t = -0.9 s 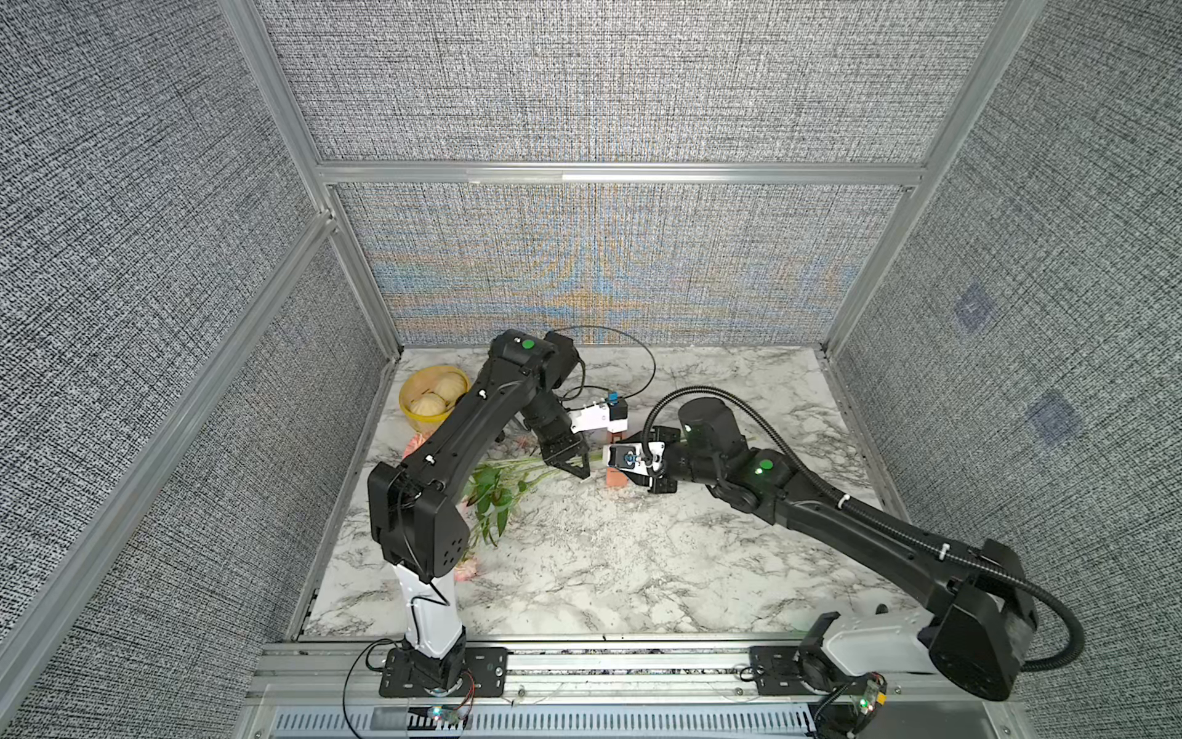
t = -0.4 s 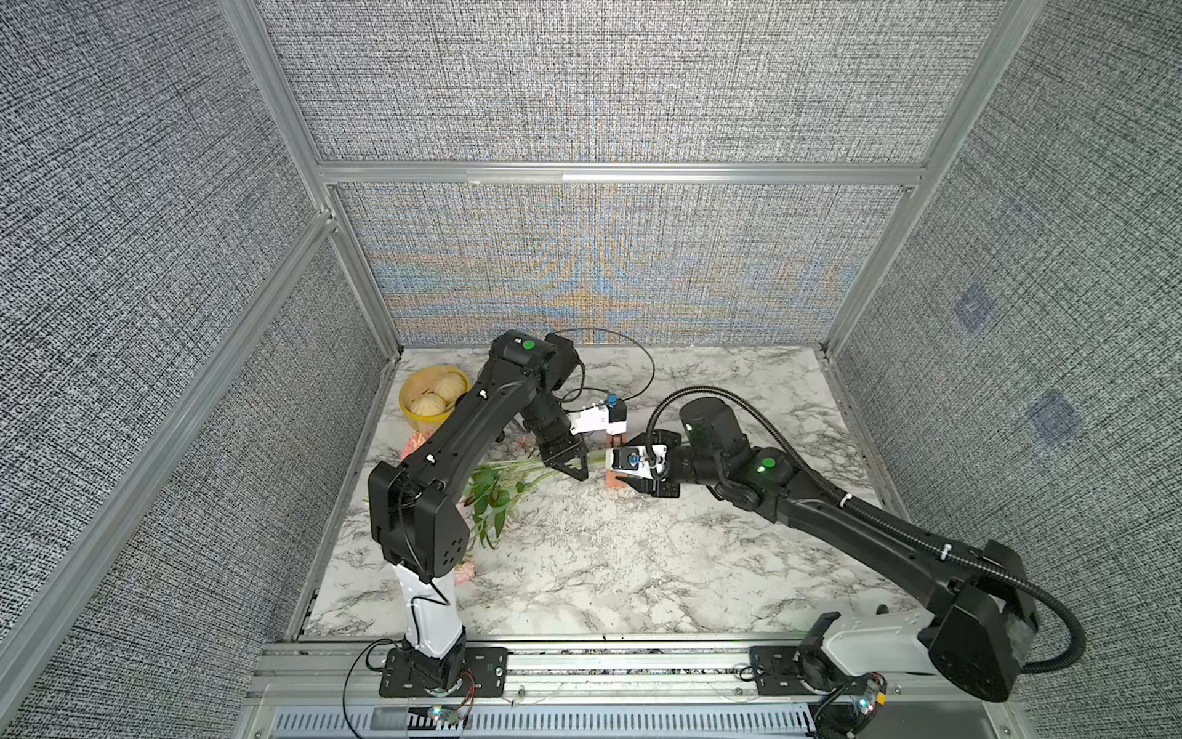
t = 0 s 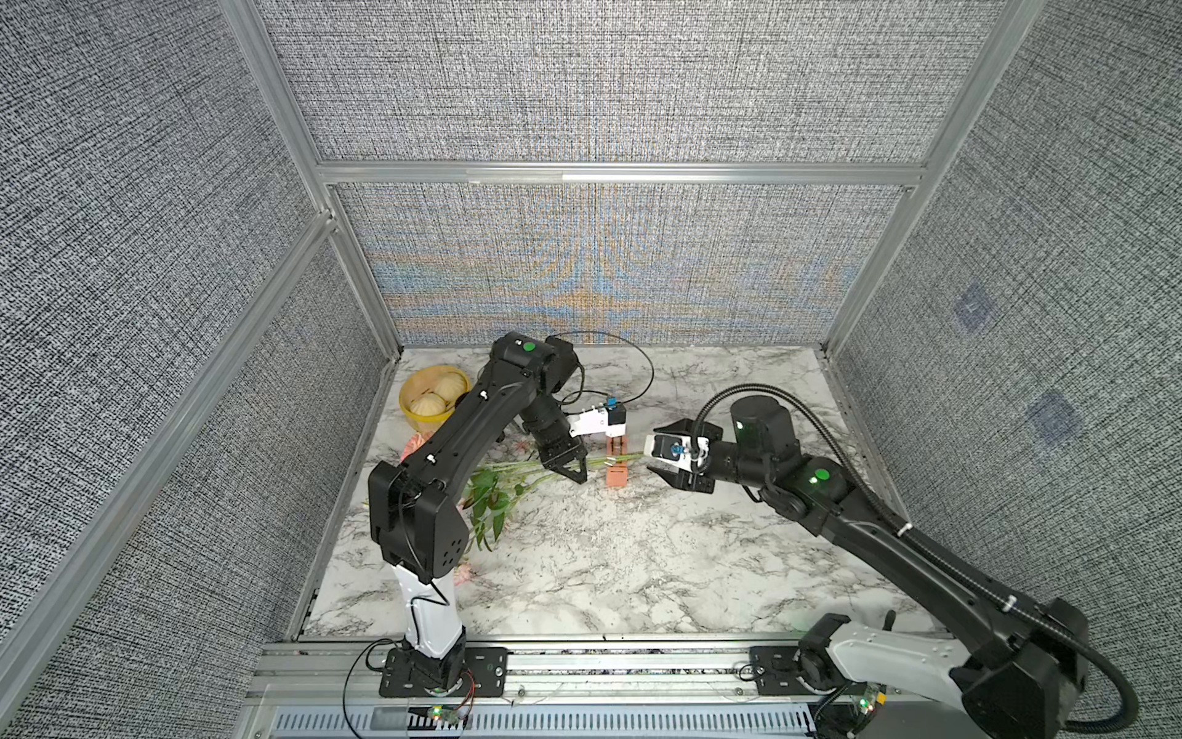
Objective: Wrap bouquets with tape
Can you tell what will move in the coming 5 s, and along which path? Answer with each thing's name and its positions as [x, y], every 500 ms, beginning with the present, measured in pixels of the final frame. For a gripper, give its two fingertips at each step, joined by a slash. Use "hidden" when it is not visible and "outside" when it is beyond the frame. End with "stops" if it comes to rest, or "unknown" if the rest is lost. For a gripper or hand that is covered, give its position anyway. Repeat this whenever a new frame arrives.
bouquet of pink roses: [489, 482] [489, 481] [489, 480] [489, 481] [489, 482] [490, 482] [491, 482] [493, 482] [496, 485] [504, 492] [532, 502]
robot's left gripper: [582, 479]/[583, 481] [584, 477]/[584, 480] [586, 474]/[586, 476] [584, 476]/[585, 478] [586, 477]/[586, 479] [586, 478]/[587, 480] [586, 478]/[587, 480] [588, 479]/[589, 481] [589, 481]/[590, 483] [592, 497]/[593, 499] [595, 506]/[598, 516]
robot's right gripper: [649, 467]/[655, 432] [614, 480]/[615, 456] [606, 469]/[607, 448] [608, 460]/[608, 458] [619, 479]/[622, 444] [610, 474]/[613, 444] [603, 463]/[604, 453] [607, 463]/[607, 460] [631, 494]/[635, 456] [670, 478]/[686, 442] [697, 461]/[723, 434]

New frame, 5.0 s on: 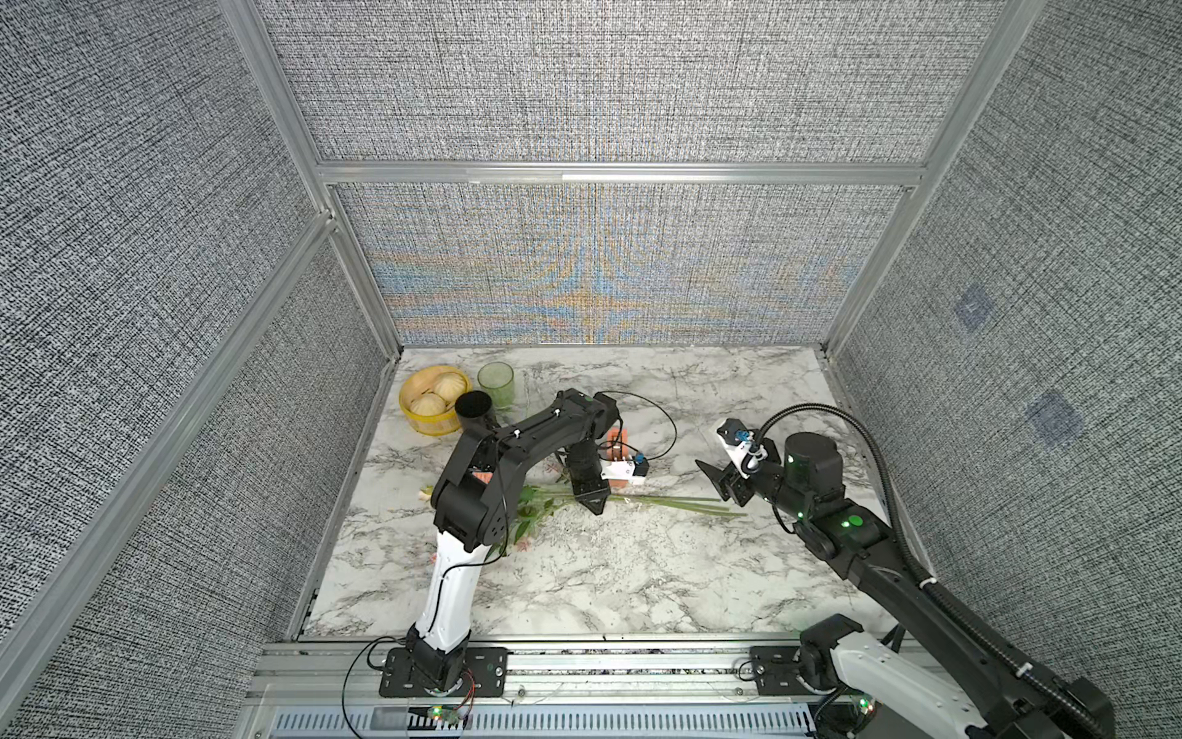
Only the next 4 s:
robot's left gripper: [597, 508]/[598, 514] [590, 479]/[598, 516] [584, 446]/[597, 488] [451, 424]/[502, 439] [368, 461]/[419, 445] [415, 442]/[462, 435] [419, 423]/[466, 420] [415, 465]/[462, 456] [443, 435]/[488, 435]
robot's right gripper: [697, 461]/[723, 434] [695, 461]/[720, 435] [694, 463]/[719, 436] [711, 454]/[747, 433] [739, 460]/[783, 457] [740, 461]/[783, 459] [741, 447]/[784, 445] stops

